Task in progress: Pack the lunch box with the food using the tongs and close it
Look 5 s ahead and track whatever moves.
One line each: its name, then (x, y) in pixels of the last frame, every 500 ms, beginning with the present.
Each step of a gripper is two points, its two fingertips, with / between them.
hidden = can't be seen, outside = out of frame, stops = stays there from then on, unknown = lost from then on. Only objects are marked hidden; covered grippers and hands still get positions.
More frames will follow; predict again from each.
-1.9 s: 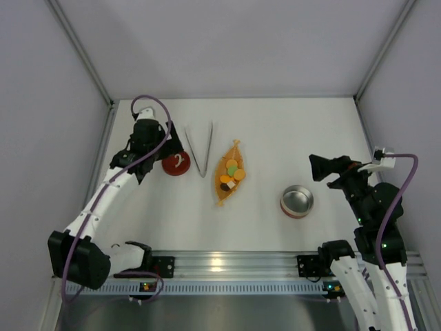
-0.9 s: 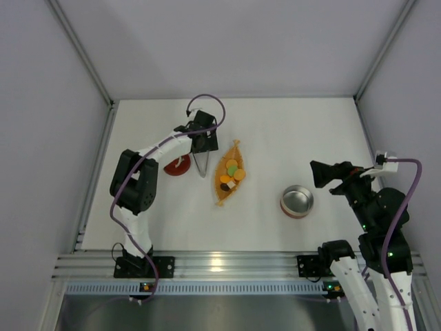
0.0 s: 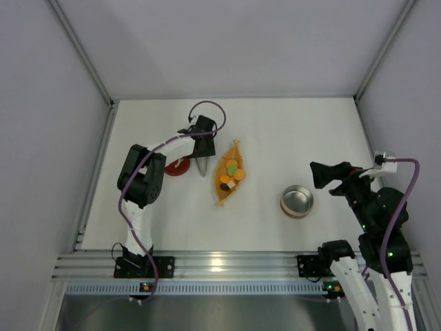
metal tongs: (201, 149) (199, 144) (200, 135) (213, 150) (224, 179) (225, 182) stops
robot's left gripper: (194, 156)/(209, 154) (196, 154)/(204, 153) (196, 142)/(207, 141) (207, 154)/(216, 156) (217, 184)/(226, 188) (215, 186)/(227, 191) (216, 188)/(229, 193) (218, 189)/(231, 194) (219, 189)/(231, 194) (220, 189)/(231, 193) (220, 188)/(229, 192)

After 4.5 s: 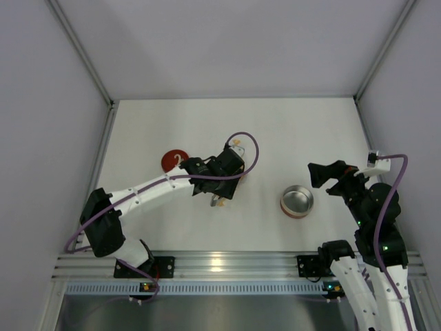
metal tongs: (229, 185) (227, 184) (225, 183) (255, 193) (274, 204) (277, 205) (248, 188) (227, 188) (216, 195) stops
round orange cookie: (239, 174) hidden hidden (285, 183) (294, 191) hidden (294, 202) stops
robot's left gripper: (220, 189)/(231, 193) (220, 188)/(229, 192) (218, 186)/(227, 189) (250, 191)/(259, 196) (266, 205)/(274, 212) (267, 203)/(279, 213) (247, 186)/(261, 195) (212, 194)/(225, 200) (205, 197)/(218, 203) stops

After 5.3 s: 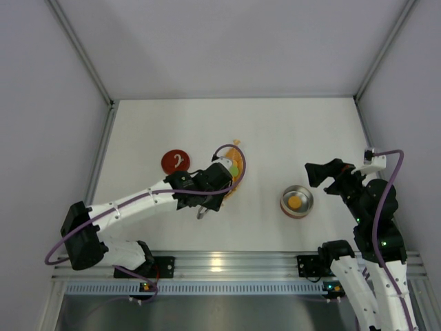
metal tongs: (216, 196) (216, 199) (218, 195) (218, 197) (218, 192) (228, 190) (253, 196) (277, 202) (270, 197) (225, 174) (222, 176)
robot's left gripper: (208, 199)/(218, 203) (210, 200)/(216, 203) (210, 197)/(219, 201) (211, 198)/(219, 202) (212, 196)/(217, 199) (219, 186)/(225, 188) (266, 196)/(271, 201) (270, 202)/(279, 210) (265, 194)/(276, 202) (215, 174)/(227, 178) (211, 179)/(222, 183)

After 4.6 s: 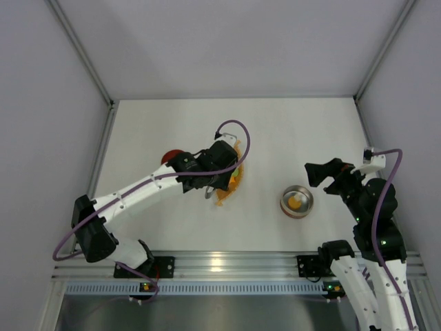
metal tongs: (222, 174) (223, 177) (224, 179) (225, 180) (225, 178) (248, 191) (271, 203) (277, 206) (277, 206) (270, 198) (247, 188)
round green cookie: (233, 170) (233, 170) (233, 170) hidden hidden hidden hidden hidden hidden (287, 196) (287, 196)
robot's left gripper: (213, 177)/(225, 181) (212, 181)/(224, 184) (214, 184)/(225, 187) (215, 185)/(224, 188) (215, 182)/(223, 185) (224, 176)/(232, 180) (267, 202)/(274, 208) (267, 204)/(275, 211) (266, 205)/(276, 214) (263, 199)/(274, 208) (217, 181)/(229, 187)

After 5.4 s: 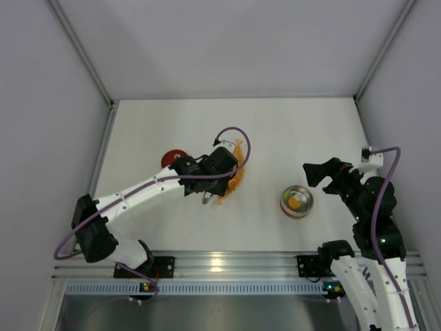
metal tongs: (221, 181) (225, 177) (227, 174) (227, 175) (226, 176) (226, 173) (230, 170) (251, 181) (281, 206) (281, 211) (278, 218)
robot's left gripper: (209, 183)/(221, 188) (213, 182)/(224, 186) (216, 179)/(227, 183) (216, 180)/(227, 184) (217, 181)/(227, 184) (218, 180)/(227, 183) (219, 174)/(227, 177) (245, 178)/(254, 182) (271, 205)/(279, 212) (270, 210)/(278, 217) (266, 216)/(276, 225)

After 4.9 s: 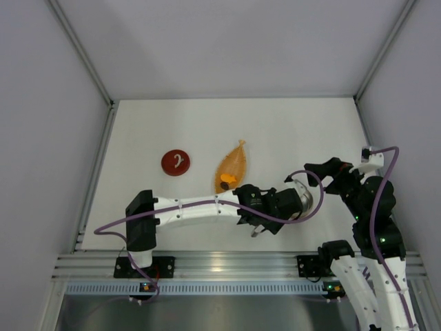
metal tongs: (278, 219) (278, 212) (247, 188) (223, 185) (215, 191) (215, 193) (215, 193) (216, 189) (217, 183) (217, 185) (214, 193)
robot's left gripper: (267, 216)/(276, 225) (266, 210)/(276, 220) (244, 187)/(257, 194) (210, 189)/(222, 194) (206, 196)/(218, 201) (205, 198)/(217, 202) (205, 198)/(216, 201) (206, 198)/(215, 201) (211, 187)/(219, 190) (207, 192)/(216, 195) (206, 197)/(215, 201)

